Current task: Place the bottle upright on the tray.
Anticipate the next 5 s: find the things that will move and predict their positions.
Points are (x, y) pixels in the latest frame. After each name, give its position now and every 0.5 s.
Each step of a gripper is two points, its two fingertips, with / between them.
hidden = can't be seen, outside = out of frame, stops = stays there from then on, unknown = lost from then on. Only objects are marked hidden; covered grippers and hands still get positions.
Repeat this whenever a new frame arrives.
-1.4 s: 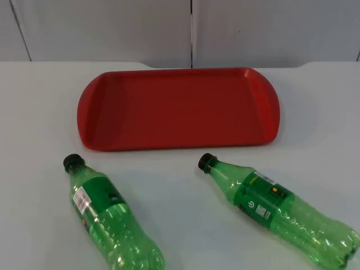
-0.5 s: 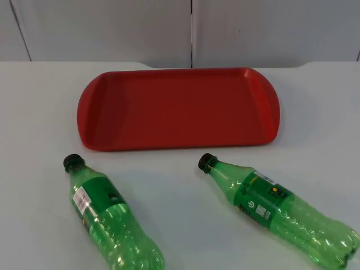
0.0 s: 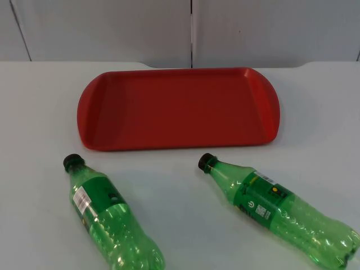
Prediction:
robot's left gripper: outside outside outside outside/(18, 67) (5, 142)/(78, 113) (33, 172)/(98, 141) (51, 189)/(110, 163) (67, 207)/(124, 183) (73, 209)/(127, 186) (74, 218)/(126, 197) (85, 214)/(117, 201)

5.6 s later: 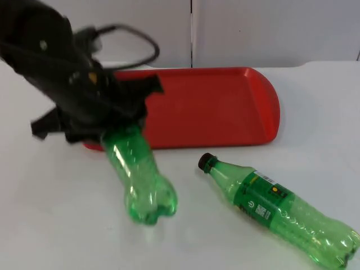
green plastic bottle: (129, 152) (129, 32) (134, 9) (137, 3) (122, 5) (128, 21) (145, 18) (152, 30) (157, 46) (160, 59) (157, 60)
robot's left gripper: (107, 142)/(139, 129) outside outside outside outside outside outside (153, 8)/(174, 19) (158, 22)/(178, 34) (162, 29)/(182, 42) (160, 29)/(185, 43)

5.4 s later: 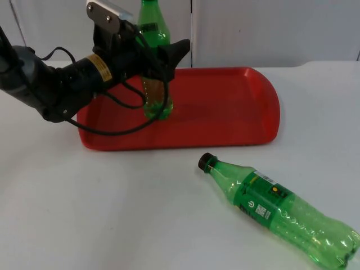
robot's left gripper: (161, 30)/(185, 44) (156, 36)/(183, 57) (146, 43)/(170, 63) (145, 57)/(167, 77) (132, 70)/(151, 90) (121, 68)/(143, 86) (75, 32)/(110, 47) outside outside outside outside

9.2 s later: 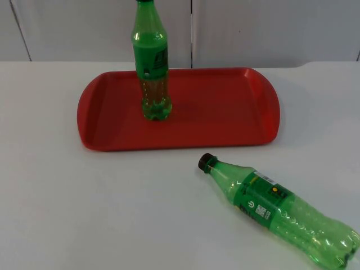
robot's right gripper: outside outside outside outside outside outside outside (300, 151)/(340, 121) (262, 186)/(296, 151) (234, 204)/(263, 168) (219, 210)/(249, 177)

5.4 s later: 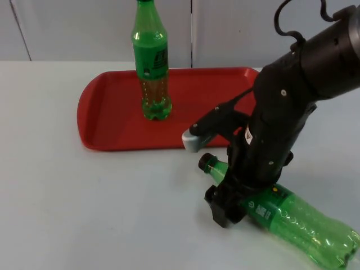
green plastic bottle: (283, 212) (282, 213) (281, 213) (278, 196) (257, 110) (251, 21) (243, 9) (233, 15) (224, 22) (226, 42) (227, 48)
robot's right gripper: (224, 217)/(253, 183) (233, 218)/(255, 190) (238, 214)/(254, 192) (239, 214)/(255, 192) (218, 116)/(239, 96) outside outside outside outside (211, 19)/(233, 12) (211, 25)/(233, 19)

